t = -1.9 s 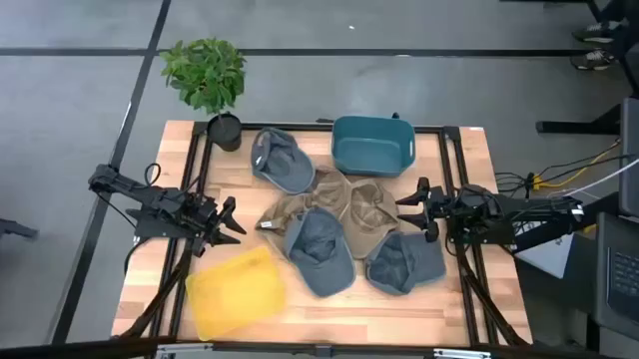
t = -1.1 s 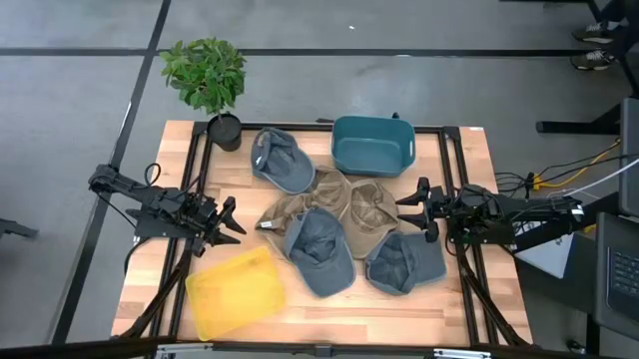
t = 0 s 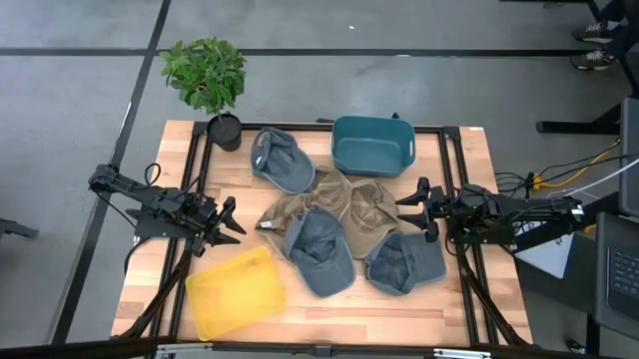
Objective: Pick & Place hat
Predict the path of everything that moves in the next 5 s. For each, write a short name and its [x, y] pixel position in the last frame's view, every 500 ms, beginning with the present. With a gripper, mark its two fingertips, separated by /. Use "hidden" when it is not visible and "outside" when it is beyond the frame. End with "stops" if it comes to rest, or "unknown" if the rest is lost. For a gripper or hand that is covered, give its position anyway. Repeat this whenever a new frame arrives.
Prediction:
blue-gray baseball cap: [403, 261] [403, 261] [403, 261] [403, 261] [403, 261] [403, 261] [401, 260] [398, 259] [390, 251] [359, 213] [344, 199]
robot's left gripper: [246, 235]/[241, 243] [246, 235]/[241, 243] [246, 235]/[241, 243] [246, 235]/[241, 243] [246, 235]/[241, 243] [246, 235]/[241, 243] [246, 235]/[241, 243] [246, 235]/[241, 243] [246, 235]/[241, 243] [246, 233]/[241, 241] [236, 189]/[231, 194]
robot's right gripper: [396, 218]/[395, 205] [397, 213]/[395, 211] [397, 198]/[397, 201] [391, 200]/[394, 191] [375, 236]/[371, 220] [391, 249]/[385, 234] [395, 241]/[390, 229] [393, 236]/[392, 235] [376, 223]/[376, 223] [363, 183]/[363, 183] [354, 176]/[354, 175]

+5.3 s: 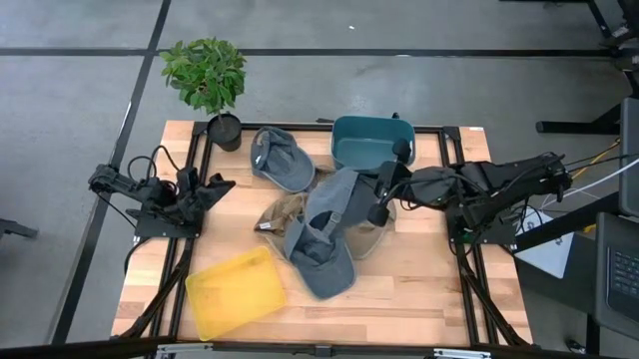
blue-gray baseball cap: [341, 199] [333, 197] [329, 198] [327, 204] [326, 210] [326, 209] [324, 202] [316, 193] [297, 188] [302, 219] [301, 226]
robot's left gripper: [236, 184]/[231, 188] [252, 197]/[248, 204] [276, 195]/[271, 208] [299, 194]/[295, 214] [309, 200]/[305, 219] [310, 194]/[308, 215] [309, 190]/[309, 196] [304, 170]/[305, 172] [297, 174]/[297, 176] [297, 193]/[297, 195] [297, 192]/[297, 193]
robot's right gripper: [353, 172]/[354, 172] [343, 181]/[343, 180] [340, 179]/[340, 178] [340, 180]/[340, 179] [329, 185]/[329, 185] [328, 183]/[328, 183] [328, 183]/[328, 183] [331, 189]/[331, 186] [336, 207]/[335, 200] [309, 209]/[310, 192] [296, 216]/[296, 200]

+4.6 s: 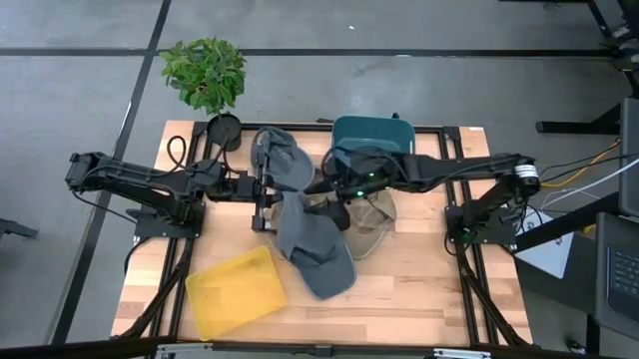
blue-gray baseball cap: [305, 227] [301, 225] [298, 223] [309, 197] [320, 172] [332, 146] [349, 145] [367, 151] [373, 153] [369, 146] [366, 141]
robot's left gripper: [297, 192]/[297, 193] [297, 192]/[297, 193] [298, 191]/[297, 195] [285, 184]/[284, 193] [282, 185]/[279, 198] [281, 171]/[282, 183] [281, 169]/[282, 181] [282, 169]/[282, 179] [292, 175]/[293, 184] [298, 180]/[300, 190] [299, 181]/[301, 191]
robot's right gripper: [303, 212]/[304, 194] [296, 214]/[296, 201] [297, 208]/[297, 207] [310, 199]/[310, 198] [329, 164]/[329, 163] [340, 134]/[340, 133] [358, 134]/[359, 133] [379, 140]/[380, 139] [380, 145]/[380, 144] [378, 133]/[378, 132] [370, 129]/[370, 128]

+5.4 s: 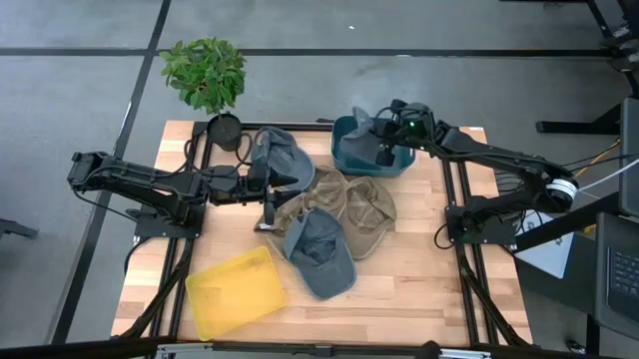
robot's left gripper: [298, 181]/[301, 192] [298, 181]/[301, 192] [298, 181]/[301, 191] [298, 181]/[301, 191] [298, 180]/[301, 189] [297, 178]/[300, 185] [295, 188]/[298, 195] [292, 206]/[294, 214] [286, 223]/[287, 232] stops
robot's right gripper: [369, 130]/[369, 129] [363, 140]/[364, 139] [357, 138]/[358, 136] [356, 143]/[361, 134] [349, 144]/[354, 133] [349, 185]/[348, 171] [342, 202]/[343, 183] [325, 219]/[328, 203] [323, 228]/[330, 213] [323, 224]/[332, 210] [323, 212]/[331, 196]

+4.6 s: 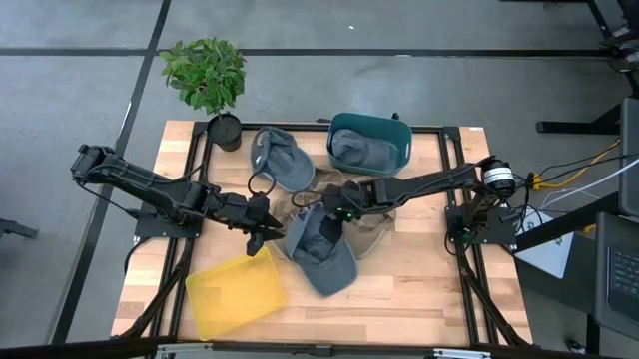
blue-gray baseball cap: [323, 250] [323, 250] [323, 250] [317, 234] [312, 218] [310, 215] [312, 197] [323, 194] [328, 188] [332, 176] [331, 174]
robot's left gripper: [283, 228]/[283, 237] [284, 223]/[285, 232] [284, 215]/[287, 224] [288, 200]/[292, 208] [290, 191]/[295, 199] [291, 176]/[298, 191] [276, 161]/[282, 177] [282, 164]/[284, 184] [302, 161]/[304, 180] [311, 169]/[314, 186] [314, 167]/[317, 182]
robot's right gripper: [322, 223]/[330, 208] [326, 216]/[334, 200] [332, 217]/[335, 208] [326, 201]/[326, 201] [309, 176]/[309, 176] [311, 176]/[311, 176] [314, 168]/[314, 168] [338, 154]/[338, 154] [347, 150]/[347, 150] [341, 126]/[341, 126] [328, 134]/[328, 134]

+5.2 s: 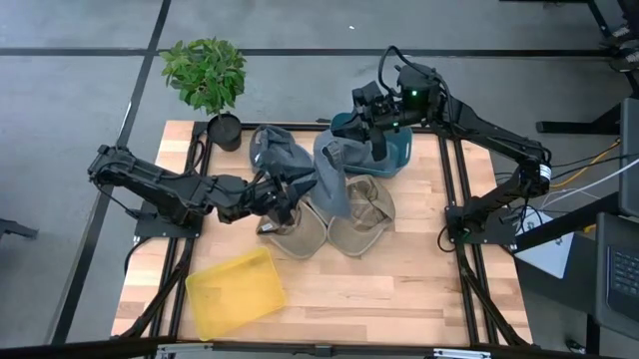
blue-gray baseball cap: [330, 174] [333, 174] [337, 174] [339, 172] [339, 170] [334, 161] [329, 153] [319, 155] [309, 158] [315, 158] [326, 153]
robot's left gripper: [315, 170]/[317, 180] [322, 181]/[322, 184] [333, 187]/[330, 199] [340, 179]/[340, 185] [338, 177]/[338, 177] [314, 171]/[314, 171] [305, 174]/[306, 174] [316, 168]/[317, 168] [309, 133]/[309, 133] [326, 134]/[326, 134] [316, 149]/[316, 149]
robot's right gripper: [328, 133]/[328, 133] [328, 133]/[328, 133] [328, 134]/[328, 134] [328, 136]/[328, 136] [328, 138]/[328, 138] [332, 133]/[332, 133] [336, 115]/[336, 115] [334, 113]/[334, 113] [324, 147]/[324, 147] [326, 152]/[326, 152] [338, 131]/[338, 131]

